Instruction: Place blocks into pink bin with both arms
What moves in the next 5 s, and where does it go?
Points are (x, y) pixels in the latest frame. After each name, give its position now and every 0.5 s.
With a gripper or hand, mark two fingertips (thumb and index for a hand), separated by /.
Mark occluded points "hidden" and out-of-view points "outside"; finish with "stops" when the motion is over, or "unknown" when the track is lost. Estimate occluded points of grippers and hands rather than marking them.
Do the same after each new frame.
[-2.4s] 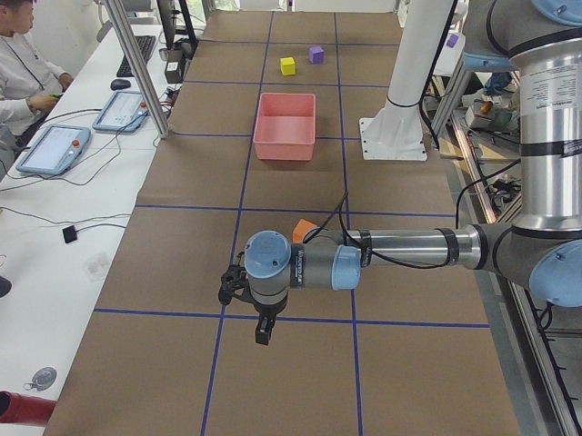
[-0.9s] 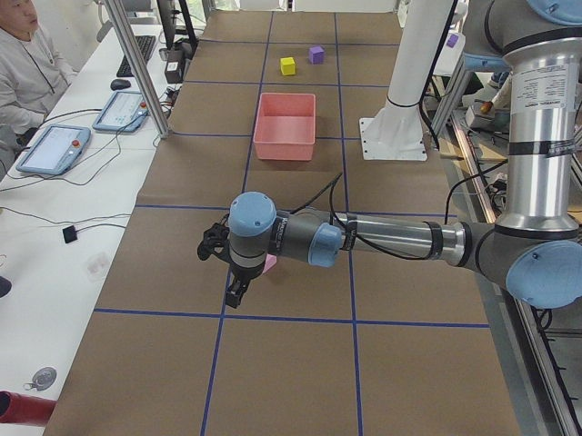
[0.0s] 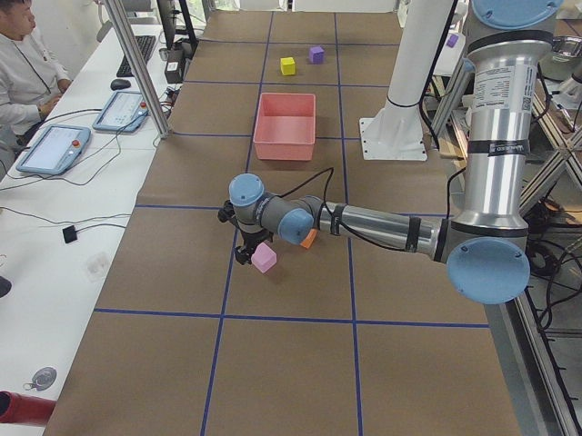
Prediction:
pink block: (264, 258) (264, 258) (264, 258) (264, 259) hidden hidden hidden (281, 119) hidden hidden (280, 131)
human hand on the left: (56, 98)/(61, 99) (46, 114)/(49, 117) (37, 127)/(39, 132) (40, 122)/(41, 128) (41, 122)/(42, 127) (39, 125)/(40, 130) (37, 128)/(38, 134) (41, 121)/(43, 125) (31, 120)/(34, 125) (17, 122)/(20, 128) (11, 120)/(14, 127)
human hand on the right: (62, 86)/(66, 91) (64, 84)/(68, 89) (66, 82)/(70, 87) (66, 80)/(70, 86) (65, 80)/(70, 86) (65, 81)/(69, 86) (65, 82)/(69, 87) (65, 82)/(70, 87) outside outside (61, 67)/(66, 73)
robot's left gripper: (250, 262)/(269, 242) (247, 264)/(267, 246) (251, 261)/(270, 243) (254, 264)/(272, 247) (257, 259)/(269, 247) (244, 212)/(251, 200) (262, 144)/(264, 132) (280, 126)/(281, 116) (283, 129)/(285, 111) (276, 156)/(284, 139) (250, 204)/(267, 188)
robot's right gripper: (291, 8)/outside (291, 8)/outside (291, 8)/outside (291, 8)/outside (291, 8)/outside (291, 8)/outside (289, 9)/(288, 1) (289, 12)/(288, 4) (286, 19)/(286, 11) (282, 32)/(282, 25) (282, 52)/(280, 43)

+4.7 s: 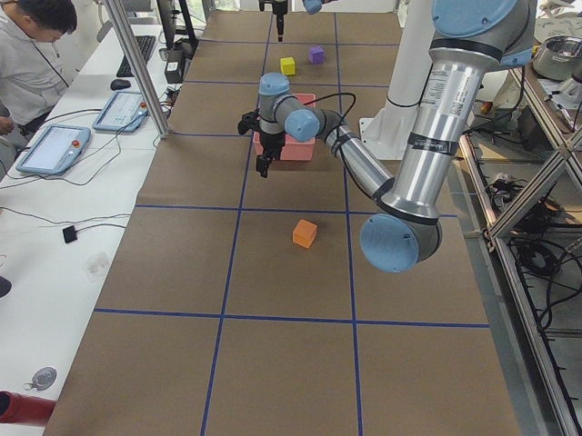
yellow block: (287, 65) (287, 65) (287, 66) (286, 68) (284, 69) (288, 87) (292, 105) (295, 119) stops
human hand on the left: (11, 123)/(14, 129) (11, 118)/(14, 126) (34, 111)/(40, 117) (39, 112)/(44, 118) (40, 114)/(44, 121) (32, 111)/(36, 117) (23, 108)/(28, 114) (14, 101)/(19, 105) (6, 81)/(9, 85) (4, 59)/(6, 64) (3, 36)/(4, 42)
human hand on the right: outside (61, 67)/(66, 73) (62, 66)/(70, 69) (64, 73)/(70, 76) (66, 81)/(71, 86) (58, 72)/(62, 76) (48, 61)/(53, 66) (41, 47)/(43, 50) (37, 29)/(32, 25) (32, 22)/(27, 17) (28, 16)/(22, 9)
robot's left gripper: (264, 177)/(277, 161) (243, 216)/(263, 200) (241, 221)/(261, 205) (241, 222)/(261, 205) (242, 223)/(262, 207) (243, 224)/(263, 208) (243, 225)/(262, 208) (238, 234)/(256, 216) (254, 244)/(269, 222) (282, 235)/(293, 213) (298, 236)/(308, 216)
robot's right gripper: (281, 41)/(280, 33) (285, 58)/(282, 48) (289, 64)/(285, 54) (290, 68)/(287, 58) (285, 71)/(283, 65) (277, 79)/(278, 75) (287, 94)/(289, 89) (293, 104)/(297, 94) (283, 89)/(286, 78) (276, 67)/(276, 57) (282, 59)/(281, 50)

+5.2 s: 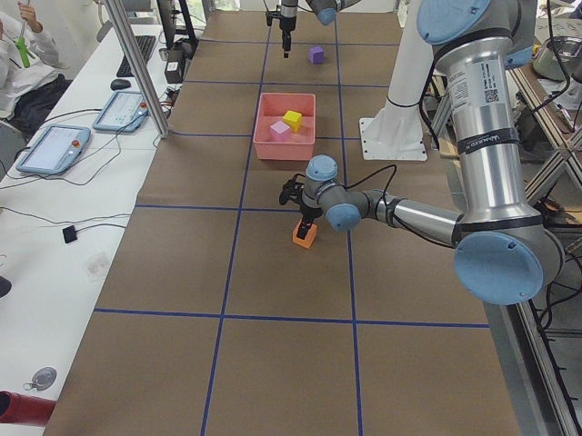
orange block: (305, 233) (305, 234) (303, 223) (299, 192) (293, 150) (296, 131) (297, 131) (297, 136) (297, 136) hidden hidden
robot's left gripper: (302, 238)/(311, 218) (300, 243)/(309, 224) (296, 241)/(306, 224) (295, 213)/(302, 200) (285, 148)/(289, 136) (291, 124)/(294, 113) (293, 122)/(295, 108) (290, 128)/(294, 113) (277, 158)/(287, 144) (265, 192)/(281, 178) (263, 202)/(279, 187)
robot's right gripper: (286, 57)/(284, 49) (287, 57)/(286, 48) (287, 57)/(286, 48) (290, 54)/(288, 45) (297, 39)/(294, 30) (300, 39)/(296, 31) (303, 39)/(299, 31) (305, 39)/(302, 31) (309, 41)/(306, 34) (315, 47)/(311, 39) (317, 52)/(313, 44)

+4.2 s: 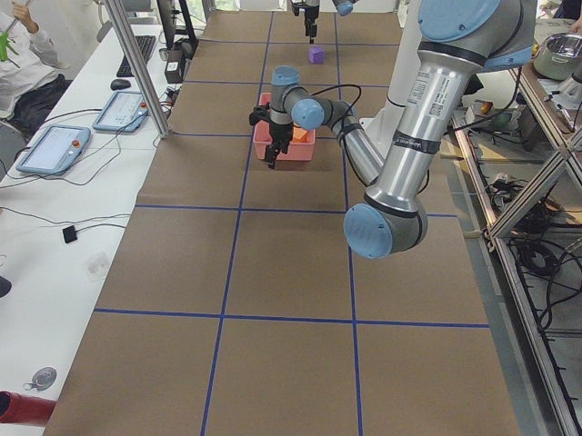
purple block: (316, 54) (316, 54) (316, 54) (316, 55) (307, 58) (298, 61) (291, 70) (284, 78) (281, 88) (282, 98) (283, 109)
human hand on the left: outside outside outside (17, 54)/(25, 60) (17, 55)/(25, 61) (17, 55)/(26, 62) (18, 55)/(26, 61) (19, 54)/(27, 60) (17, 56)/(24, 62) (12, 61)/(17, 67) (7, 66)/(11, 72)
robot's left gripper: (271, 169)/(284, 156) (264, 198)/(280, 184) (263, 202)/(280, 188) (264, 202)/(279, 188) (264, 203)/(279, 188) (265, 202)/(279, 187) (265, 204)/(278, 188) (266, 208)/(278, 191) stops
robot's right gripper: (311, 43)/(307, 36) (316, 49)/(311, 41) (318, 54)/(314, 45) (321, 58)/(316, 49) (318, 61)/(315, 55) (298, 63)/(297, 59) (280, 60)/(281, 55) (280, 78)/(283, 71) (280, 92)/(283, 84) (280, 95)/(284, 83) (275, 87)/(279, 75)

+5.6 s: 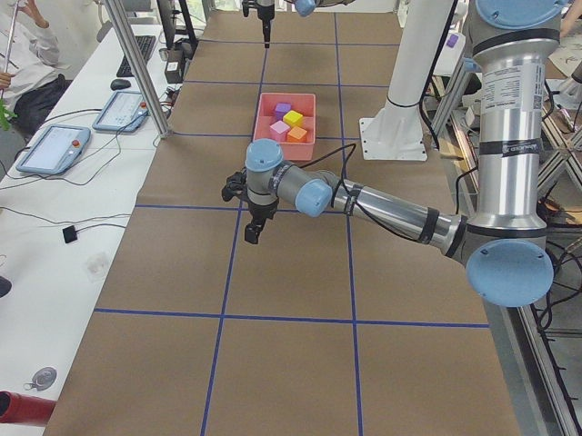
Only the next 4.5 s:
human hand on the left: (9, 74)/(15, 77) (12, 77)/(19, 80) (15, 78)/(22, 82) (16, 79)/(23, 84) (17, 81)/(25, 85) stops
robot's left gripper: (255, 242)/(269, 220) (258, 278)/(274, 252) (276, 318)/(287, 286) (287, 331)/(292, 296) (285, 328)/(289, 293) (277, 325)/(284, 291) stops
robot's right gripper: (267, 48)/(266, 37) (276, 21)/(273, 12) (288, 10)/(285, 1) (292, 9)/(291, 0) stops

